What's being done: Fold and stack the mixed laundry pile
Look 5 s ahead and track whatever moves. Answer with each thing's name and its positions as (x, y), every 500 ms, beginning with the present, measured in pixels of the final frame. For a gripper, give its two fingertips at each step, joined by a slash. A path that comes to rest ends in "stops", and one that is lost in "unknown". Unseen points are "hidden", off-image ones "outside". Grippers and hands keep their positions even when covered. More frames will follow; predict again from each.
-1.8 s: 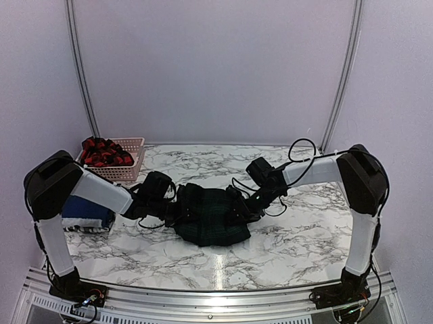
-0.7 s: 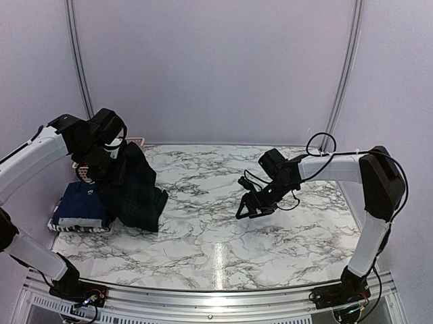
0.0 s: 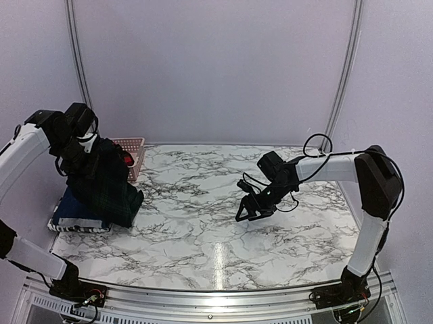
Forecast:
dark green plaid garment: (105, 187) (99, 198) (95, 202) (93, 205) stops
red and black plaid shirt: (106, 155) (106, 155) (106, 155) (106, 155) (106, 155) (106, 155) (106, 155) (106, 156) (108, 153) (122, 130) (173, 85)
robot's left gripper: (90, 176)/(92, 176) (77, 188)/(81, 188) (42, 172)/(67, 170) (68, 196)/(90, 184) (71, 211)/(93, 202) (57, 155)/(79, 139) (78, 128)/(98, 117) (93, 164)/(112, 159) (105, 163)/(106, 163) (114, 108)/(115, 107) (168, 44)/(168, 44)
robot's right gripper: (237, 219)/(249, 219) (236, 222)/(248, 221) (237, 219)/(248, 219) (237, 220)/(248, 220) (244, 214)/(256, 214) (255, 188)/(270, 187) (273, 151)/(294, 151) (280, 141)/(305, 144) (282, 143)/(307, 146) (280, 142)/(304, 145) (279, 145)/(302, 147)

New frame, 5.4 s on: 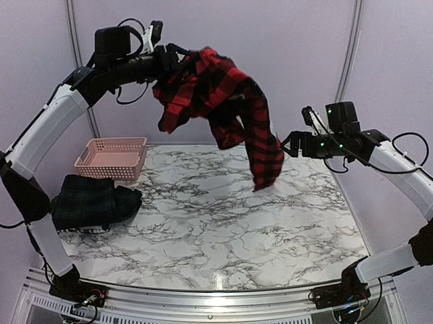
red and black plaid shirt: (225, 106) (228, 188) (229, 197) (228, 196) (228, 195) (229, 195) (231, 192) (248, 200) (255, 206) (253, 207) (248, 212)
robot's left gripper: (181, 63)/(193, 56) (150, 139)/(172, 135) (164, 190)/(183, 193) (169, 194)/(185, 197) (192, 186)/(203, 186) (182, 190)/(193, 189) (198, 178)/(198, 178) (254, 187)/(254, 187) (213, 157)/(235, 170) (208, 174)/(227, 176) (199, 202)/(199, 202)
robot's right gripper: (282, 146)/(304, 148) (278, 170)/(299, 170) (269, 206)/(287, 204) (274, 206)/(276, 205) (275, 188)/(275, 188) (276, 187)/(276, 187) (269, 169)/(269, 169) (290, 142)/(290, 142) (300, 168)/(314, 172) (277, 185)/(295, 193) (278, 201)/(278, 201)

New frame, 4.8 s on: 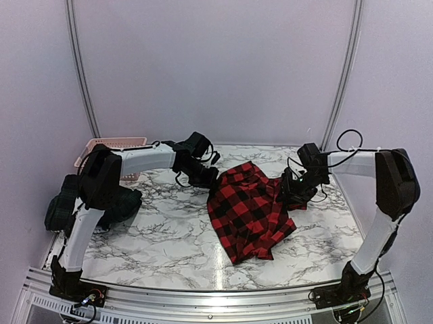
red and black plaid shirt: (251, 209) (244, 217) (236, 225) (230, 232) (230, 232) (235, 223) (241, 211) (232, 222) (233, 223) (233, 222) (237, 218)
robot's left gripper: (216, 188)/(217, 188) (187, 238)/(188, 239) (158, 193)/(182, 196) (161, 180)/(184, 183) (157, 187)/(180, 189) (158, 211)/(173, 214) (164, 211)/(164, 211) (148, 228)/(149, 228) (153, 191)/(170, 194) (156, 187)/(175, 190) (156, 205)/(169, 206)
robot's right gripper: (276, 200)/(284, 203) (273, 183)/(273, 183) (278, 203)/(287, 205) (278, 163)/(289, 168) (266, 197)/(277, 201) (269, 178)/(269, 178) (291, 145)/(291, 145) (291, 229)/(293, 230) (289, 174)/(304, 180) (287, 184)/(296, 187) (289, 162)/(289, 162)

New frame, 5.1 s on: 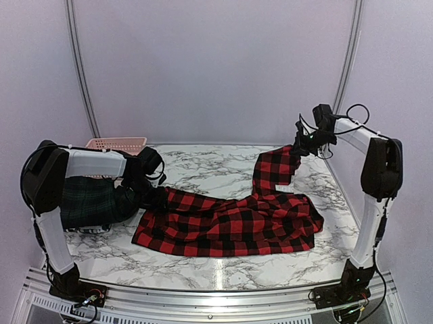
red and black plaid shirt: (238, 217) (239, 215) (239, 202) (253, 165) (273, 141) (263, 172) (239, 196) (223, 208) (223, 214) stops
robot's left gripper: (154, 209)/(167, 210) (163, 206)/(172, 205) (173, 183)/(173, 183) (181, 107)/(181, 107) (191, 68)/(191, 68) (160, 9)/(160, 9) (163, 99)/(163, 99) (150, 131)/(171, 121) (157, 163)/(179, 160) (164, 177)/(186, 174) (165, 175)/(187, 173)
robot's right gripper: (290, 153)/(290, 153) (290, 146)/(290, 146) (300, 126)/(300, 126) (329, 61)/(329, 61) (410, 12)/(410, 12) outside (332, 64)/(332, 64) (281, 131)/(300, 136) (268, 168)/(283, 170) (303, 178)/(308, 183) (296, 190)/(300, 194)

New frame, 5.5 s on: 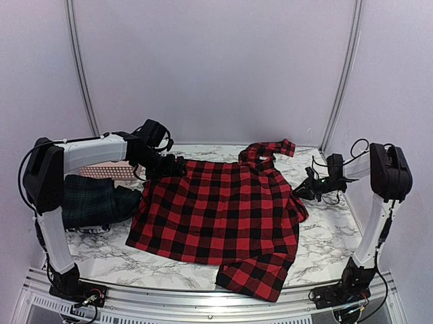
red and black plaid shirt: (223, 214) (229, 209) (235, 202) (241, 197) (239, 197) (239, 197) (239, 197) (237, 191) (232, 182) (231, 186) (231, 186)
robot's left gripper: (164, 176)/(186, 174) (160, 177)/(182, 174) (167, 188)/(189, 187) (161, 175)/(181, 173) (217, 197)/(232, 215) (269, 250)/(272, 273) (275, 252)/(276, 262) (284, 229)/(284, 229) (208, 154)/(225, 154) (208, 163)/(229, 164) (225, 198)/(246, 201)
robot's right gripper: (293, 193)/(294, 194) (311, 178)/(311, 178) (323, 175)/(323, 175) (314, 168)/(321, 172) (305, 154)/(314, 159) (301, 181)/(309, 187) (307, 178)/(315, 184) (313, 173)/(321, 179) (312, 177)/(319, 184) (286, 193)/(293, 197) (280, 194)/(287, 200)

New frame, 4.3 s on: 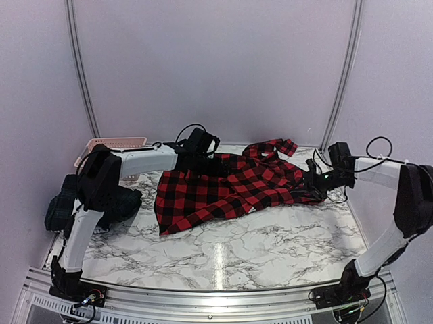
red and black plaid shirt: (231, 186) (231, 186) (231, 186) (231, 185) (232, 185) (233, 186) (232, 193) (235, 199) (235, 201) stops
robot's left gripper: (208, 170)/(229, 171) (221, 187)/(241, 190) (218, 201)/(238, 201) (216, 198)/(236, 197) (214, 197)/(234, 194) (211, 195)/(231, 193) (203, 174)/(224, 176) (197, 186)/(220, 192) (172, 178)/(195, 177) (171, 188)/(191, 193) (168, 215)/(184, 221)
robot's right gripper: (292, 189)/(298, 194) (282, 193)/(289, 198) (272, 194)/(279, 200) (270, 190)/(271, 190) (278, 173)/(278, 173) (281, 178)/(281, 178) (314, 171)/(313, 171) (292, 215)/(292, 215) (272, 224)/(279, 227) (280, 195)/(294, 202) (293, 207)/(306, 214)

